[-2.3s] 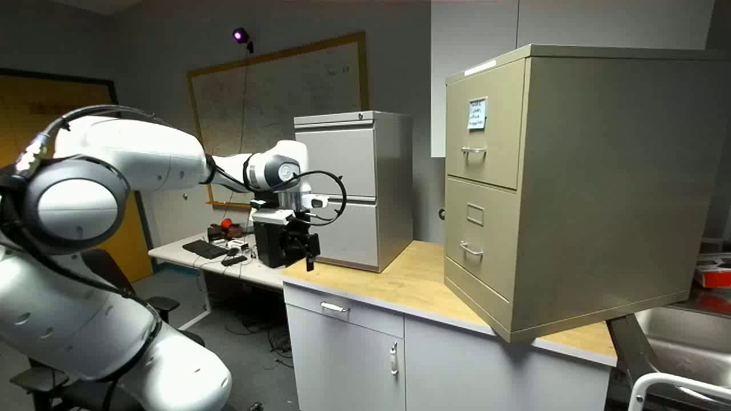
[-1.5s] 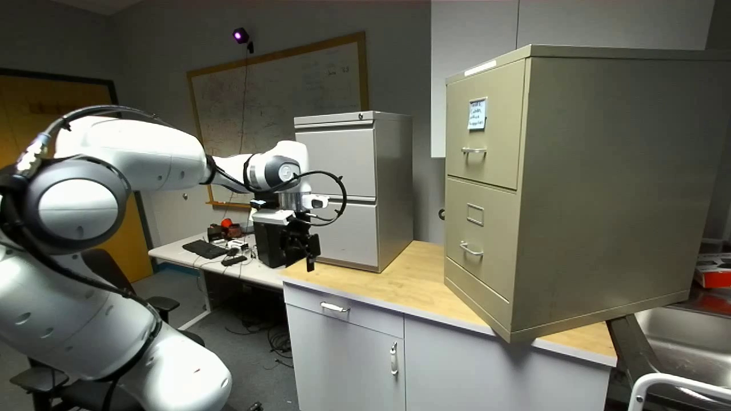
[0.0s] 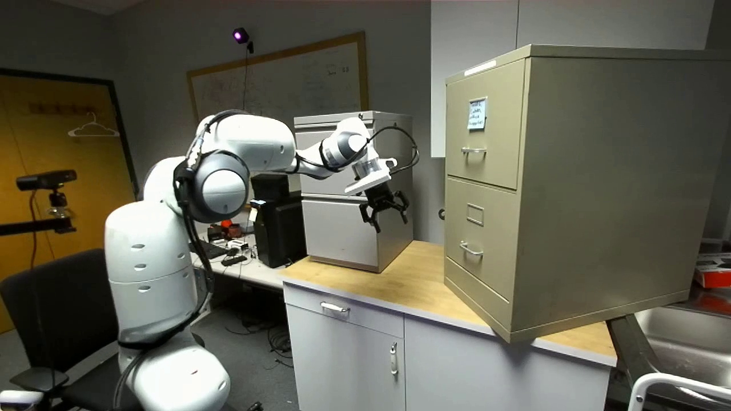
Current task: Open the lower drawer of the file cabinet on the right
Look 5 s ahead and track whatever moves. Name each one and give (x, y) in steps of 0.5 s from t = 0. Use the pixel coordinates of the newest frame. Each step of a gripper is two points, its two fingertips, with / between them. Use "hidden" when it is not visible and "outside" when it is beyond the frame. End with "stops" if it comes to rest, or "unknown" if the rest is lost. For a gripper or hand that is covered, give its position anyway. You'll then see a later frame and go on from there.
gripper: (406, 223)/(381, 232) (431, 219)/(406, 228) (449, 231)/(423, 238) (457, 234)/(431, 240) (468, 242)/(443, 250) (469, 249)/(445, 255) stops

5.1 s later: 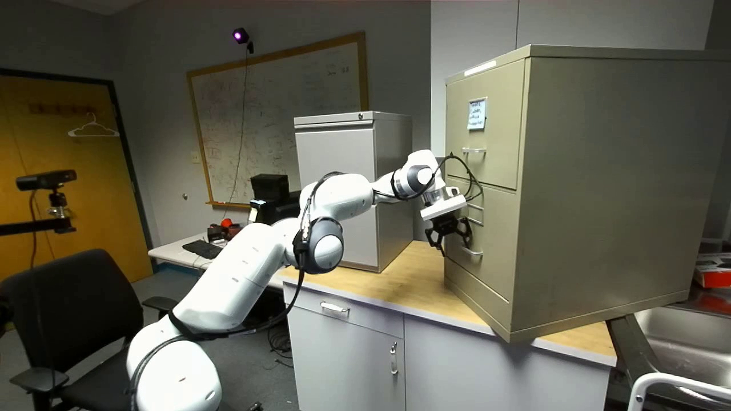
gripper: (468, 249)/(446, 256) (467, 249)/(454, 253) (467, 249)/(455, 253) (467, 248)/(454, 253) (465, 247)/(453, 252) (463, 247)/(452, 252) (463, 247)/(452, 253) (464, 247)/(453, 254) (464, 246)/(454, 254) (460, 246)/(448, 257) (451, 247)/(430, 261)

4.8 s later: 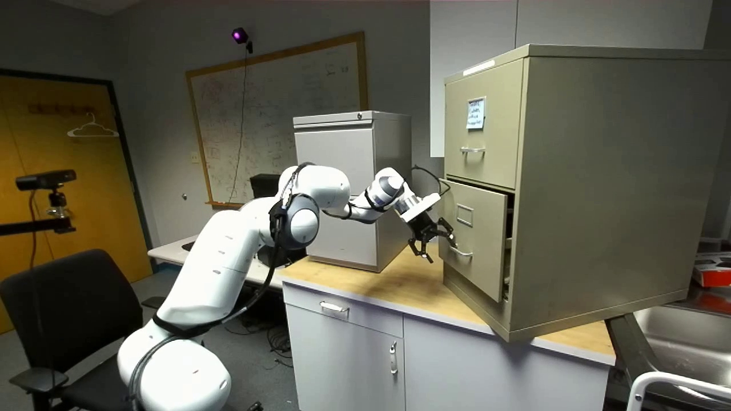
beige file cabinet drawer: (475, 240) (471, 242) (468, 243) (464, 245) stops
gripper: (455, 247)/(435, 262) (444, 248)/(427, 258) (432, 249)/(423, 255) (432, 249)/(424, 254) (421, 250)/(415, 254) (360, 270)/(360, 270) (313, 281)/(305, 282) (350, 252)/(327, 257) (400, 241)/(374, 250) (424, 237)/(401, 249) (428, 245)/(404, 256)

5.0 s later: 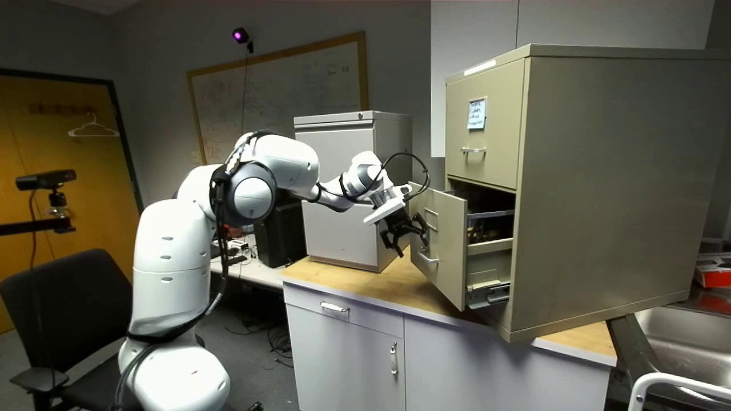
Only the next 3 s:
beige file cabinet drawer: (461, 245) (461, 245) (463, 245) (460, 245) (455, 246) (450, 248) (447, 249)
gripper: (428, 245)/(404, 256) (423, 252)/(400, 260) (425, 252)/(401, 261) (422, 252)/(402, 260) (411, 254)/(400, 259) (401, 255)/(393, 259) (389, 257)/(384, 260)

